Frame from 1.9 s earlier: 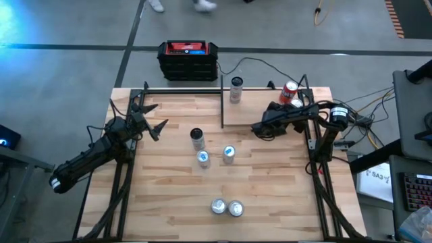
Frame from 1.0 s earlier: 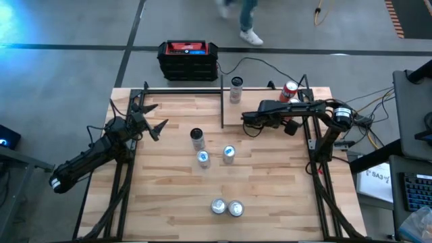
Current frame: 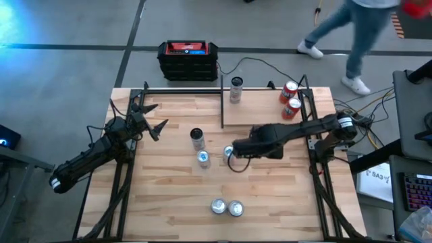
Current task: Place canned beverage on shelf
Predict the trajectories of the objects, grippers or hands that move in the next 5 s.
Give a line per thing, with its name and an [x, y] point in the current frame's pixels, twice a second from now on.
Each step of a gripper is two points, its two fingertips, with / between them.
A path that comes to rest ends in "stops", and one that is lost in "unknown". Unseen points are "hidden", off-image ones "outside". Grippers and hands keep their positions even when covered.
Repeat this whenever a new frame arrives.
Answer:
robot's right gripper: [243, 152]/[261, 153] [236, 157]/[253, 158] [221, 157]/[237, 155] [220, 151]/[236, 149] [222, 151]/[235, 151] [224, 156]/[234, 152] [222, 165]/[228, 157] [222, 172]/[225, 161] [223, 177]/[222, 165] [226, 185]/[221, 174] [227, 183]/[220, 172]

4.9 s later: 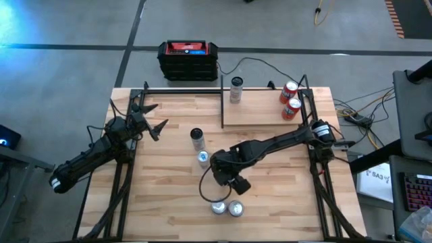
silver can with blue tab: hidden hidden hidden hidden hidden [223, 180] [226, 175] [227, 166] [226, 155] [228, 151] [229, 148]
robot's right gripper: [227, 183]/[220, 173] [230, 184]/[221, 175] [225, 182]/[220, 167] [223, 183]/[222, 165] [225, 187]/[219, 170] [225, 186]/[219, 171] [228, 181]/[223, 171] [228, 166]/[226, 157] [228, 156]/[226, 146] [229, 147]/[228, 137] [231, 151]/[228, 140]

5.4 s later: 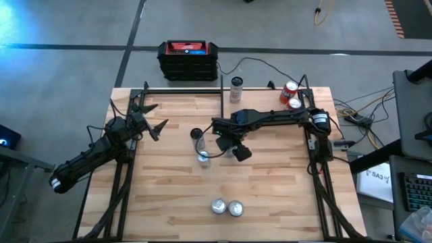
robot's right gripper: [232, 152]/[226, 141] [229, 152]/[224, 139] [224, 149]/[226, 132] [223, 143]/[238, 134] [222, 145]/[237, 154] [217, 143]/[231, 154] [220, 140]/[232, 153] [221, 138]/[232, 151] [223, 140]/[230, 148] [222, 142]/[231, 146] [222, 145]/[232, 145]

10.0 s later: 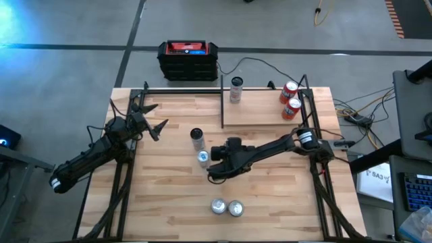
robot's right gripper: [226, 144]/[235, 144] [240, 129]/[250, 130] [247, 114]/[256, 117] [254, 101]/[263, 104] [261, 93]/[269, 97] [264, 88]/[272, 92] [267, 85]/[274, 89] [264, 86]/[273, 90] [262, 88]/[271, 92] stops

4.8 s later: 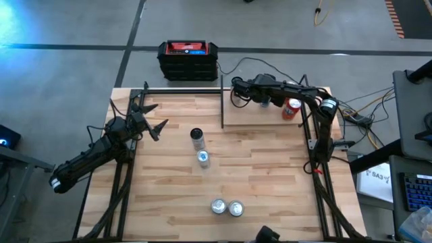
robot's right gripper: [264, 89]/[273, 93] [264, 91]/[274, 95] [263, 92]/[277, 97] [265, 92]/[280, 99] [265, 95]/[281, 101] [264, 95]/[279, 100] [264, 95]/[279, 100] [263, 93]/[277, 98] stops

